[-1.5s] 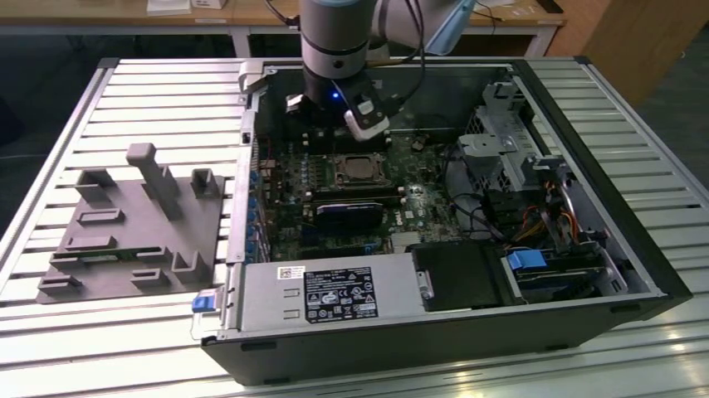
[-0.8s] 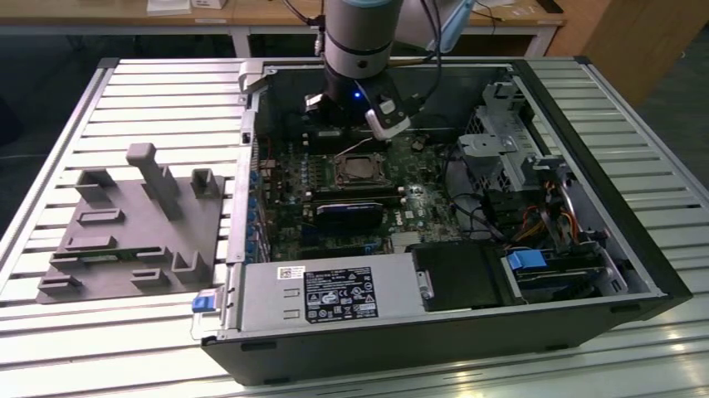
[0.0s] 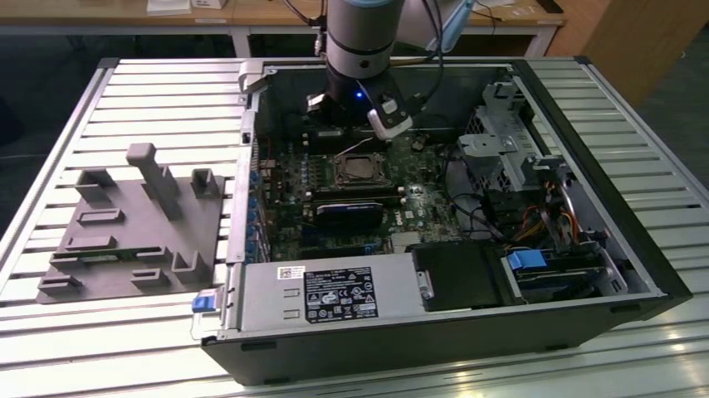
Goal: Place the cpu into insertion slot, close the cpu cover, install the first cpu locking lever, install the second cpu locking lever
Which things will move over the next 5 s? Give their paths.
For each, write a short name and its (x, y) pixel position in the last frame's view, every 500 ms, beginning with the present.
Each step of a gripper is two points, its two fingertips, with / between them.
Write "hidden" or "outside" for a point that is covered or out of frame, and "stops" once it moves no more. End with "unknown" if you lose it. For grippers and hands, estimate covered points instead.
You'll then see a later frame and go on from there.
gripper: (347, 141)/(347, 141) (352, 141)/(351, 141) (358, 140)/(358, 140) (362, 140)/(362, 140) stops

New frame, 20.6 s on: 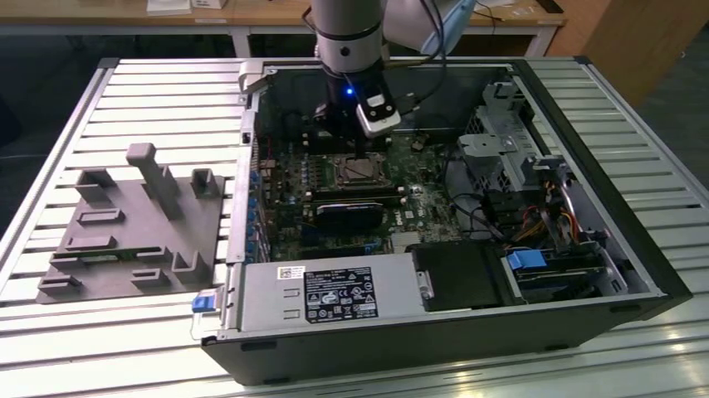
gripper: (361, 160)/(361, 160) (362, 157)/(361, 157) (362, 156)/(361, 156) (362, 156)/(361, 156) (362, 158)/(361, 158) (362, 160)/(362, 160) (363, 163)/(362, 163) (364, 167)/(363, 167) (364, 171)/(364, 171) (365, 175)/(365, 175) (365, 177)/(365, 177)

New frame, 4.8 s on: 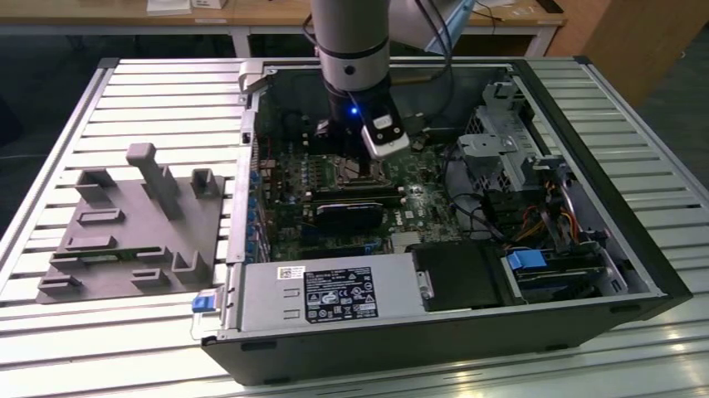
gripper: (365, 176)/(365, 176) (365, 179)/(365, 179) (360, 181)/(360, 181) (359, 181)/(358, 181) (359, 180)/(358, 180) (359, 179)/(358, 179) (359, 180)/(358, 180) (357, 181)/(356, 181) (354, 183)/(353, 183) stops

